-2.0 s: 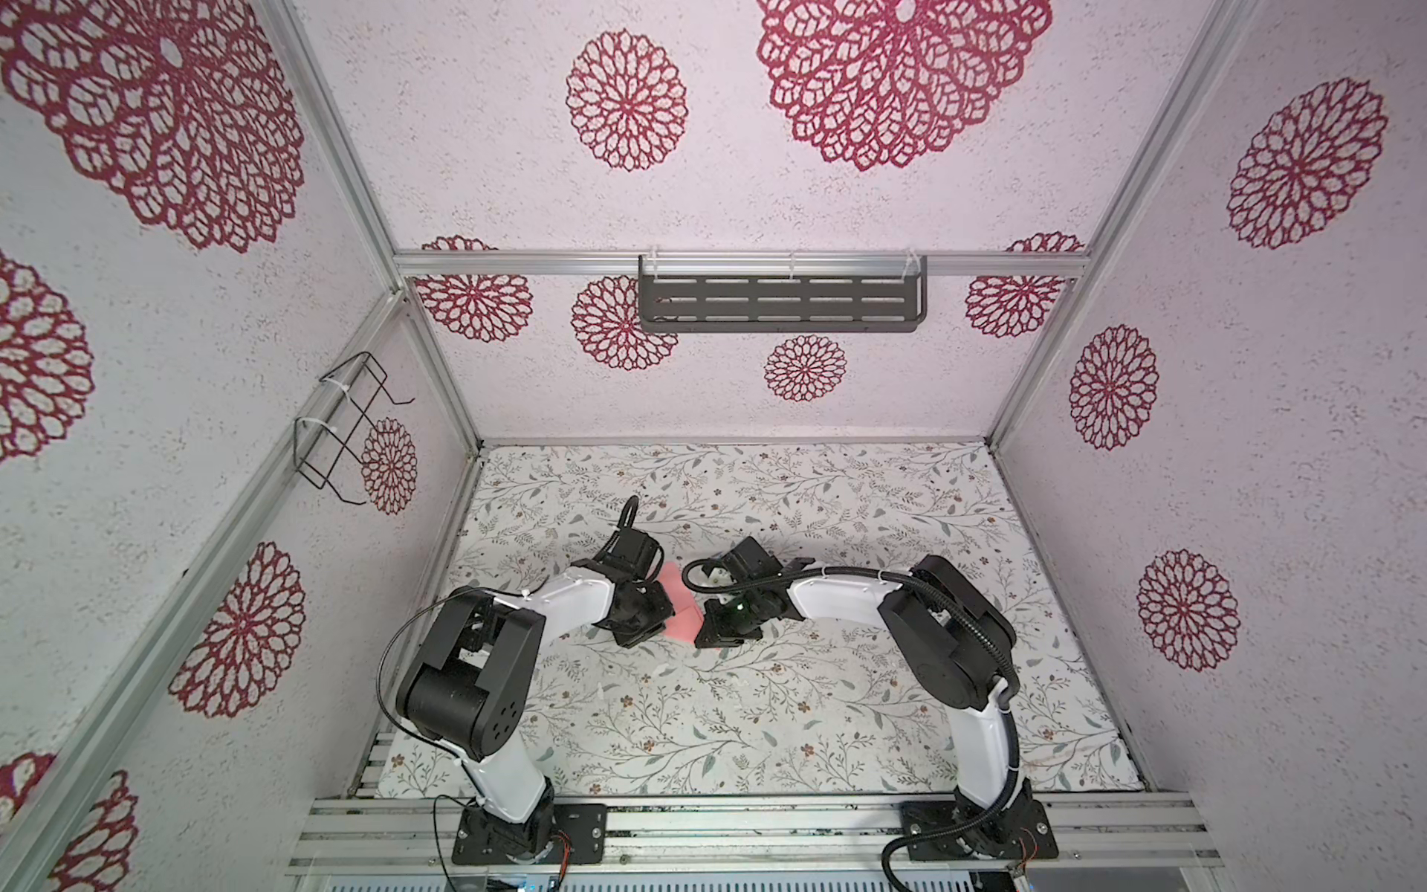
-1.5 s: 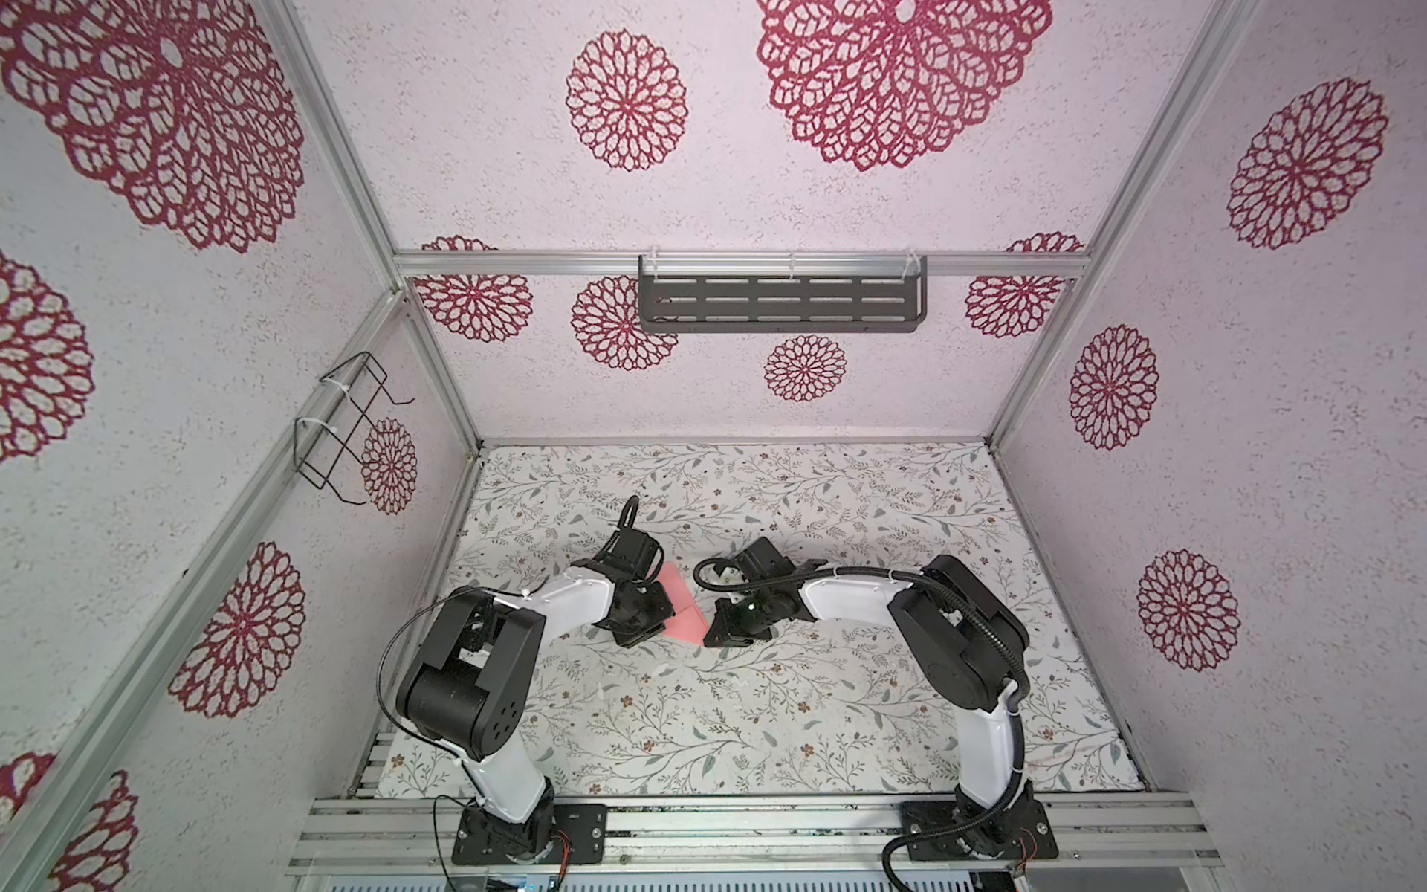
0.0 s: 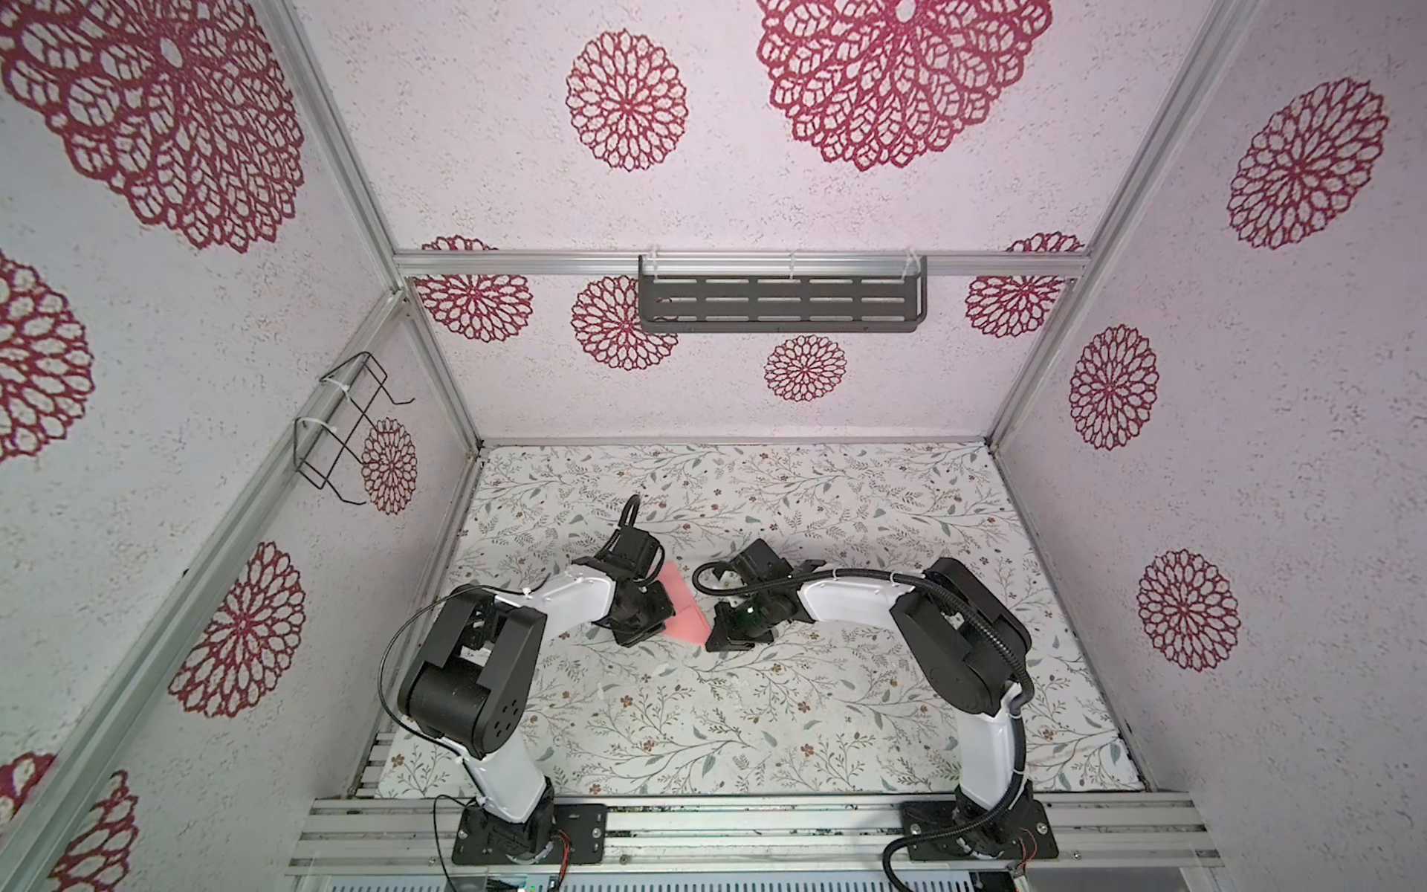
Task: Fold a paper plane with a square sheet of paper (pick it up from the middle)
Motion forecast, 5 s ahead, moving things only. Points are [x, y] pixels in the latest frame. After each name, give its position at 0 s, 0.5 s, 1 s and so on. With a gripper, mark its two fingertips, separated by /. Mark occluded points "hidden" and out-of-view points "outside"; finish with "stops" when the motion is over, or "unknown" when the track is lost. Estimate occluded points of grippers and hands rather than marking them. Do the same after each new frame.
robot's left gripper: [660, 629]/[661, 628] [660, 629]/[661, 628] [660, 628]/[661, 628] [659, 629]/[662, 628] [656, 631]/[661, 628] [627, 634]/[634, 631] [618, 638]/[653, 612] [620, 632]/[656, 601] [633, 633]/[665, 603] [656, 631]/[672, 610] [665, 616]/[676, 602]
robot's right gripper: [709, 648]/[710, 648] [716, 644]/[716, 644] [734, 634]/[735, 634] [688, 627]/[690, 627] [695, 634]/[697, 634] [693, 632]/[696, 632] [694, 590]/[708, 585] [684, 609]/[692, 601] [684, 612]/[685, 611] [688, 598]/[689, 597] [691, 594]/[691, 594]

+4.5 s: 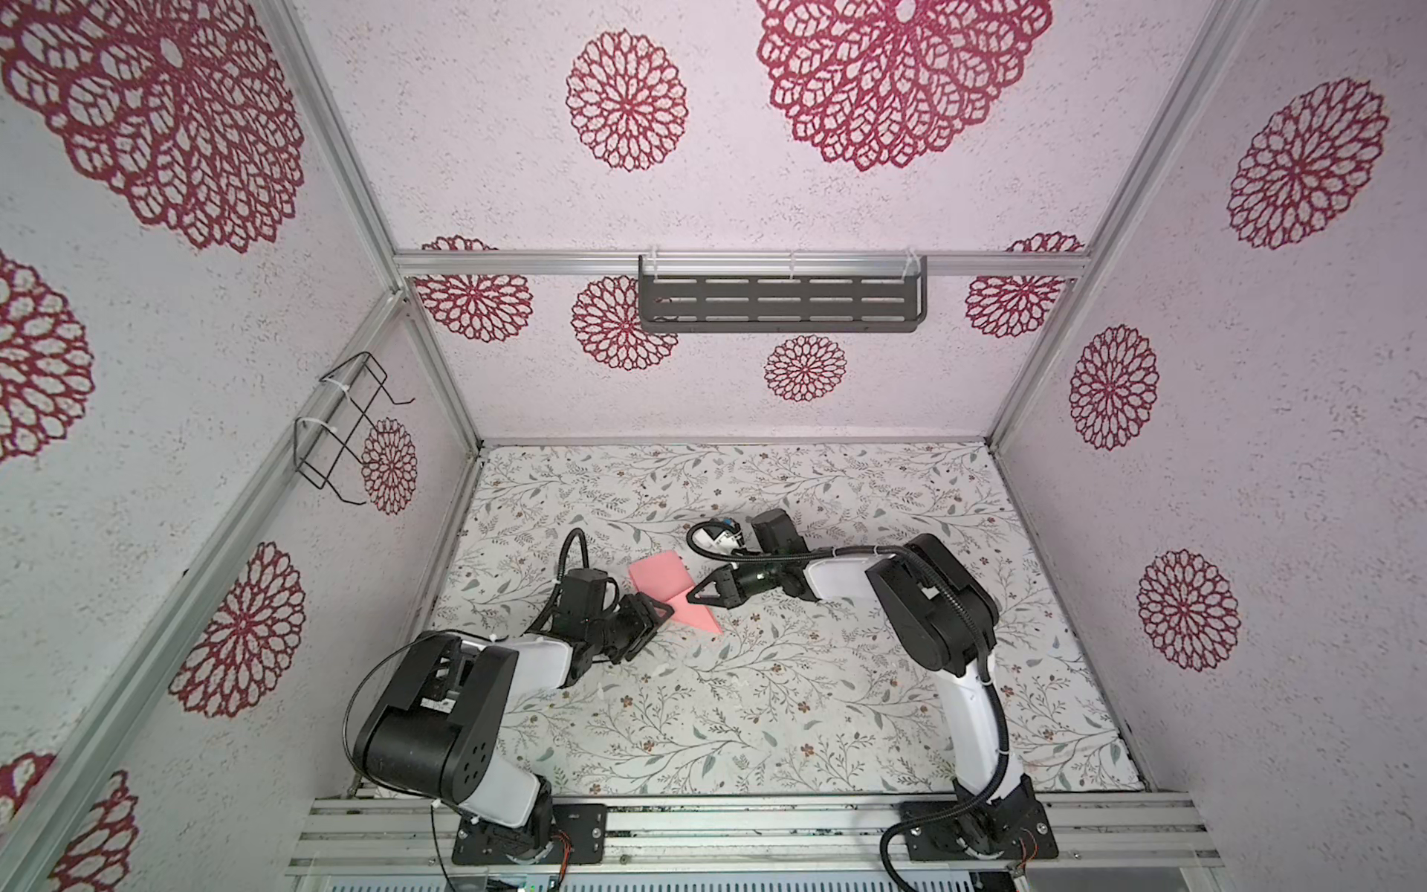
robot's left gripper: [656, 631]/[672, 610] [665, 616]/[676, 602] [666, 613]/[678, 598] [672, 601]/[678, 592] [674, 597]/[679, 589] [677, 590]/[682, 584] [676, 591]/[682, 583] [674, 585]/[678, 578] [671, 583]/[674, 579] [667, 570]/[669, 568] [673, 570]/[675, 568]
robot's right gripper: [688, 598]/[689, 597] [691, 594]/[691, 594] [692, 592]/[692, 591] [693, 591]/[695, 590] [701, 592]/[705, 591] [702, 591]/[706, 590] [703, 590]/[706, 589] [704, 589]/[706, 589] [704, 589]/[707, 588] [723, 579]/[742, 572] [706, 610]/[722, 592]

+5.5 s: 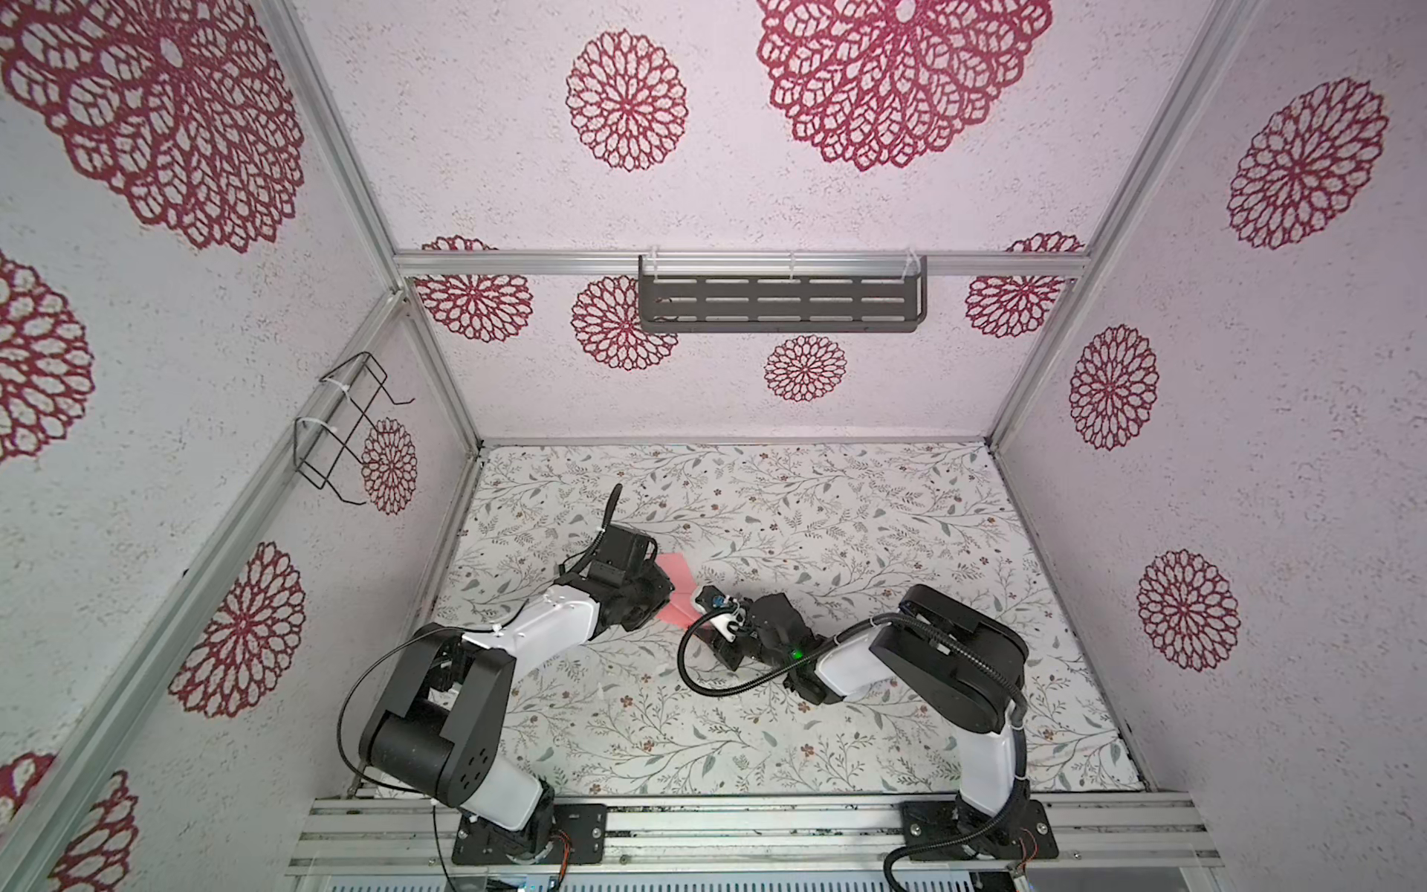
robot's left gripper: [665, 595]/[667, 592] [663, 597]/[666, 594] [620, 597]/[644, 567] [579, 614]/[617, 575] [608, 622]/[638, 588] [633, 619]/[656, 593] [645, 611]/[665, 595] stops

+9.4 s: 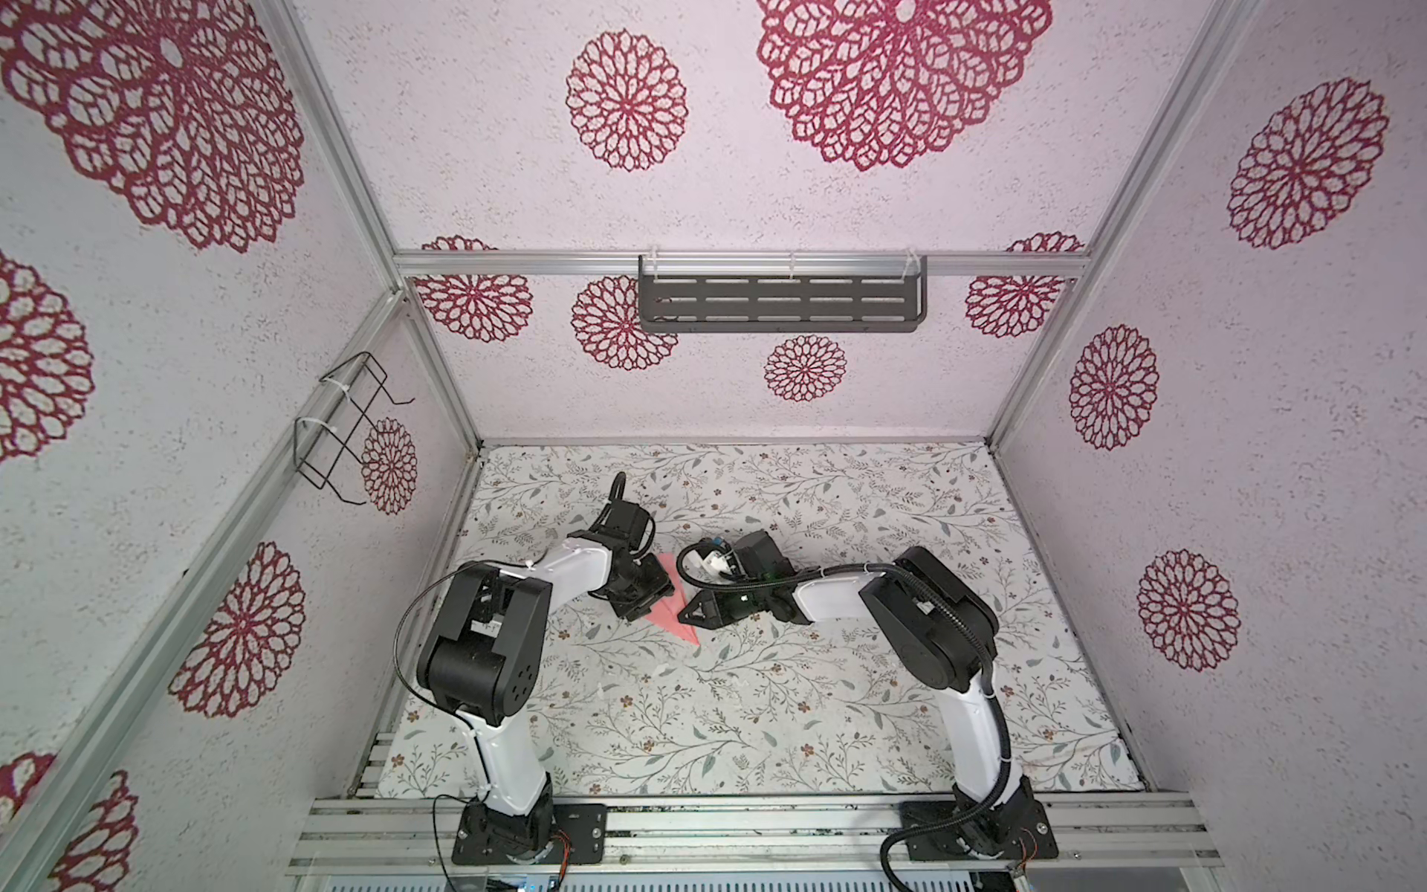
robot's left gripper: [648, 615]/[670, 599] [648, 615]/[671, 599] [645, 604]/[669, 589] [666, 582]/[673, 577] stops

